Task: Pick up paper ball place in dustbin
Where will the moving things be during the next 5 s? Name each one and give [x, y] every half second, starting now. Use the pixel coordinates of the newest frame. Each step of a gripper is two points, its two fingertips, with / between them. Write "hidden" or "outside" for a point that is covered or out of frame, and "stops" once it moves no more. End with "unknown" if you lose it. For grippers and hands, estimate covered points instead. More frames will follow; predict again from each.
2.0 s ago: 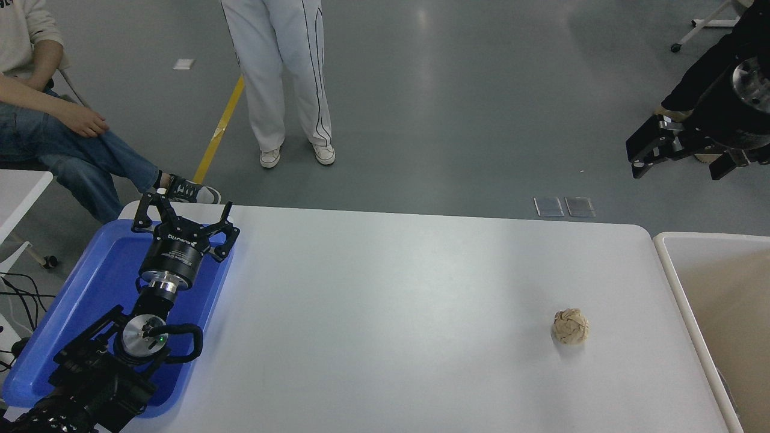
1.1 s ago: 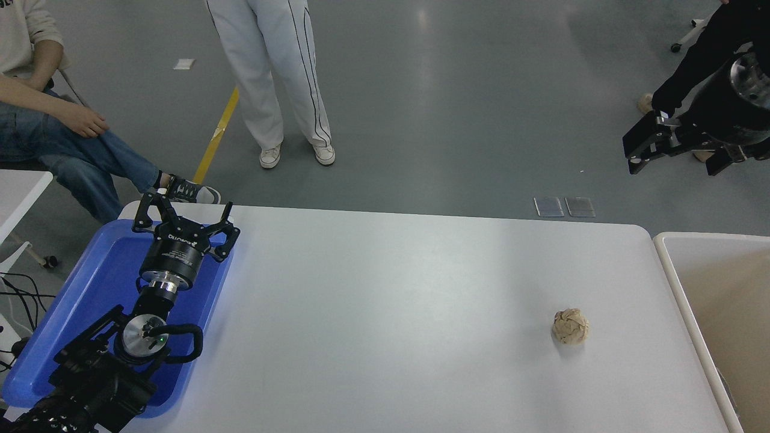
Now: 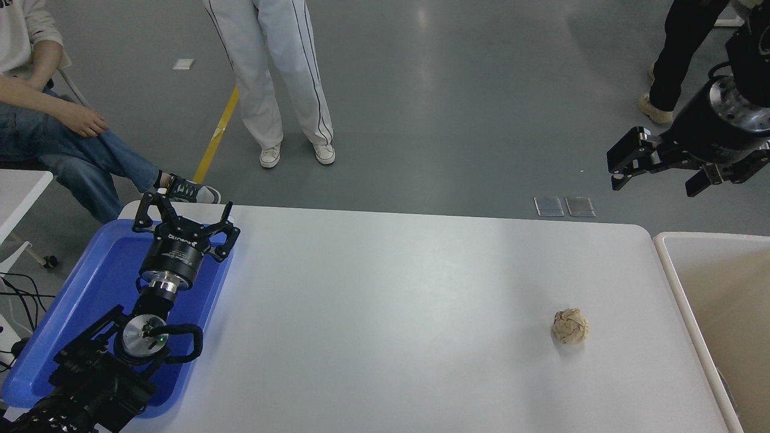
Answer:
robot's right gripper: [619, 186]/[688, 192] [596, 224]/[660, 230] [589, 250]/[652, 256] [568, 272]/[623, 280] [573, 302]/[626, 309] [558, 315]/[608, 322] [555, 304]/[603, 311] [550, 309]/[597, 318] [553, 316]/[600, 323] [551, 314]/[597, 322] [556, 319]/[588, 324]

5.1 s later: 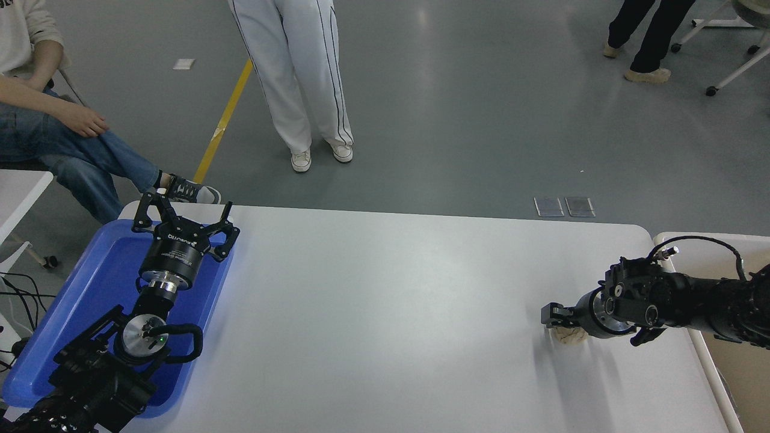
crumpled brown paper ball: [570, 326] [579, 326] [586, 331] [593, 333] [613, 318] [653, 266] [693, 212] [708, 181] [734, 177] [762, 188] hidden
robot's right gripper: [560, 324]/[581, 328] [570, 327]/[570, 327] [579, 331]/[579, 331] [581, 335]/[581, 335] [598, 327]/[598, 327] [638, 265]/[638, 265] [678, 208]/[678, 208] [690, 174]/[690, 174] [708, 169]/[708, 169] outside outside

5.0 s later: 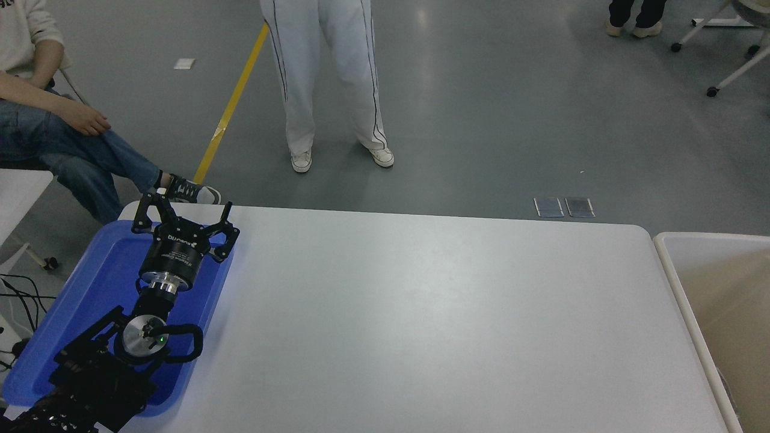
robot's right gripper: outside outside outside outside outside outside outside outside outside outside [726, 188]/[699, 232]

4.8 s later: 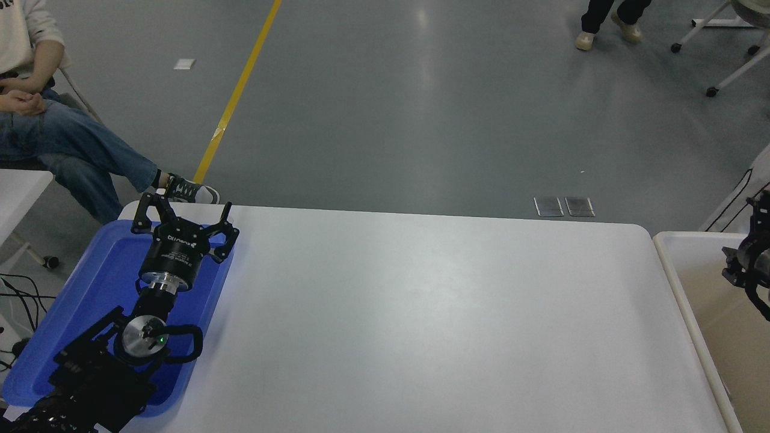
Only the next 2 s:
robot's right gripper: [761, 210]/[740, 257] [663, 177]/[630, 216] [582, 187]/[551, 223] [594, 164]/[555, 196] [624, 172]/[580, 201]

